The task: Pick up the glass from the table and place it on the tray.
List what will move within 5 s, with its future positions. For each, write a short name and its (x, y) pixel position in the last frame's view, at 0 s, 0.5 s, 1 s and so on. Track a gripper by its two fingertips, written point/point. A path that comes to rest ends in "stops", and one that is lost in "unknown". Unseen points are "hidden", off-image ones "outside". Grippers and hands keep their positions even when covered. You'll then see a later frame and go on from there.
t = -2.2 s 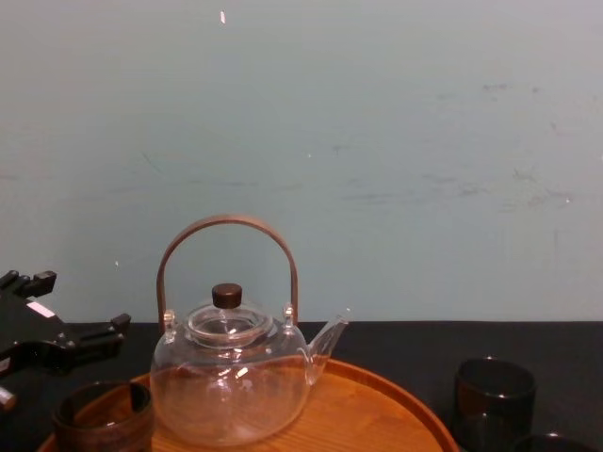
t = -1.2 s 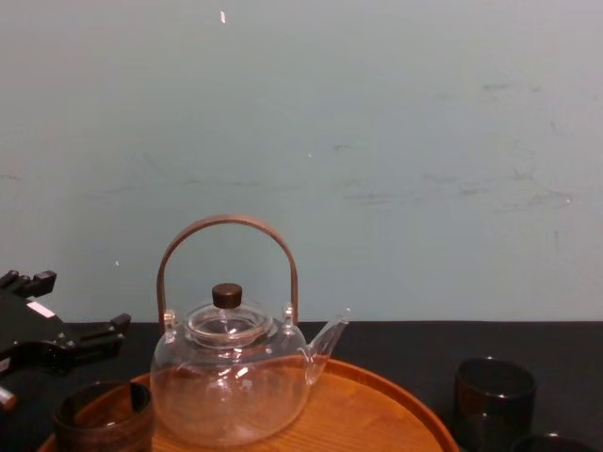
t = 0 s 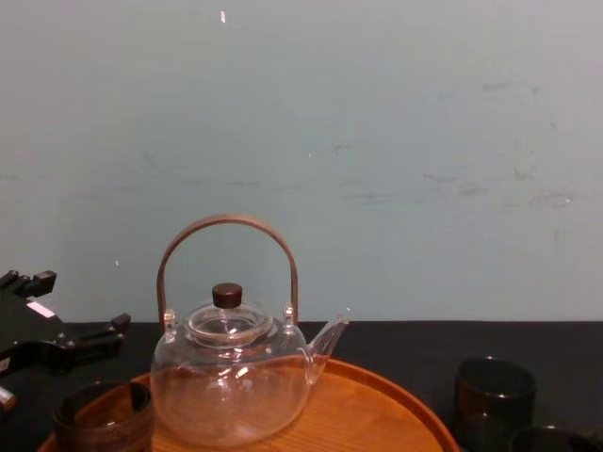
dark smoked glass cup: (552, 444) (554, 443) (558, 436) (530, 410) (477, 403) (420, 415) (363, 427) (336, 438) (334, 444) (333, 447) (331, 449)
right gripper: (537, 450)/(575, 444) (537, 450)/(574, 444) (536, 450)/(575, 429) (501, 425)/(545, 383) (450, 417)/(490, 370) (403, 431)/(433, 387) (356, 446)/(376, 405) (334, 450)/(349, 428) (332, 450)/(348, 446) (332, 450)/(348, 450) (346, 450)/(363, 450)

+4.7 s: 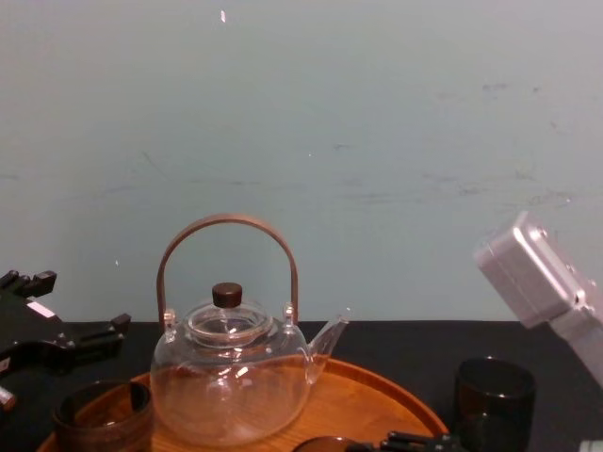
right gripper: (332, 450)/(348, 450) (356, 450)/(373, 450) (381, 450)/(399, 450) (405, 450)/(424, 450) (504, 450)/(529, 440) (557, 430)/(601, 395) (541, 422)/(601, 390) (511, 414)/(570, 383) (490, 412)/(547, 378) (472, 405)/(529, 373) (458, 401)/(516, 370)

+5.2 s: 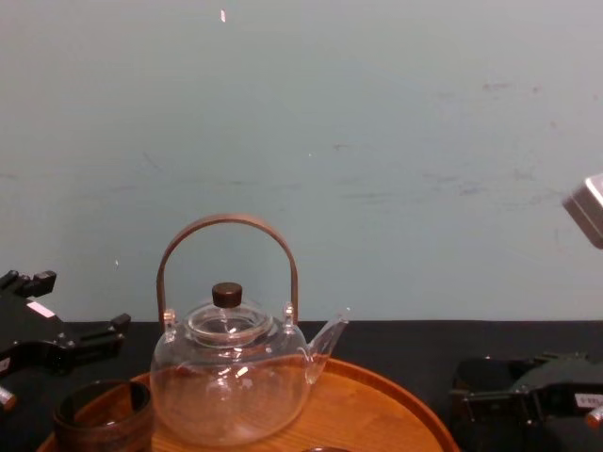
dark smoked glass cup: (494, 406) (491, 405) (490, 405) (492, 398) (484, 369) (427, 347) (379, 368) (364, 393) (367, 409) (370, 414) (369, 417)
right gripper: (453, 400)/(511, 370) (454, 404)/(508, 372) (454, 403)/(506, 373) (457, 396)/(509, 366) (452, 367)/(504, 335) (396, 346)/(444, 308) (349, 370)/(394, 327) (333, 396)/(379, 351) (335, 415)/(381, 370) (338, 423)/(383, 378) (337, 424)/(385, 375)

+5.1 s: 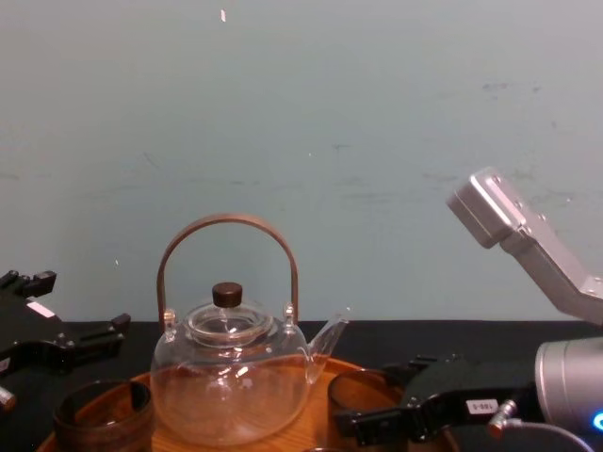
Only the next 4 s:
right gripper: (336, 424)/(385, 375) (344, 424)/(390, 376) (401, 427)/(447, 378) (448, 403)/(497, 360) (493, 373)/(545, 338) (538, 342)/(593, 315) (548, 347)/(601, 320) stops

